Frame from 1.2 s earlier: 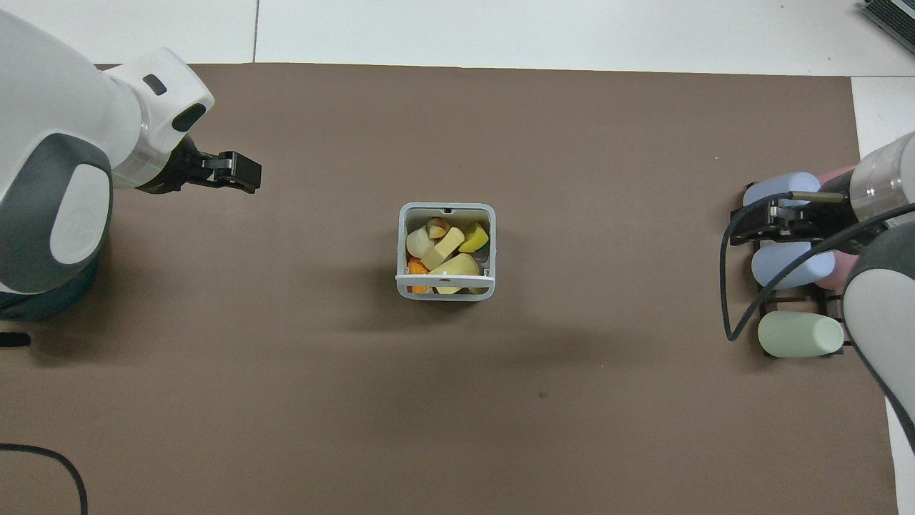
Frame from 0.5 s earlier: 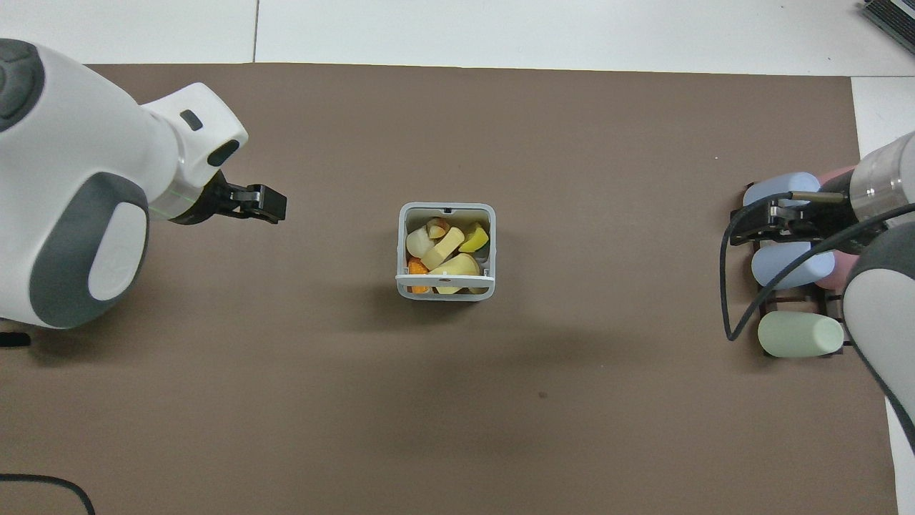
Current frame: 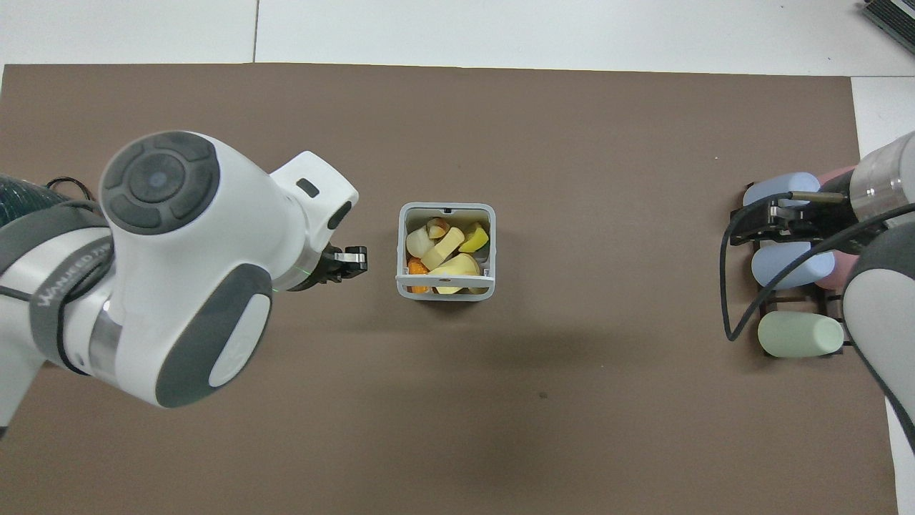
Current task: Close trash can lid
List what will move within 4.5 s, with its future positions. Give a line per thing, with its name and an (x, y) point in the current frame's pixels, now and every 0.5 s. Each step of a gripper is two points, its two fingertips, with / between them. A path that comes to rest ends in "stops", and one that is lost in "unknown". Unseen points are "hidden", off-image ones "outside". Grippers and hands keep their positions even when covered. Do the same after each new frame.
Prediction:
white trash can lid: (446, 282) (446, 282) (446, 272) (446, 257) stops
left gripper: (366, 256)/(366, 265) (440, 292)/(441, 300) (454, 259)/(458, 266) (450, 227)/(454, 233) (449, 216)/(453, 222) (449, 213)/(453, 219) (450, 209)/(455, 215) (413, 173)/(417, 179) (303, 154)/(306, 163) (209, 172)/(210, 183)

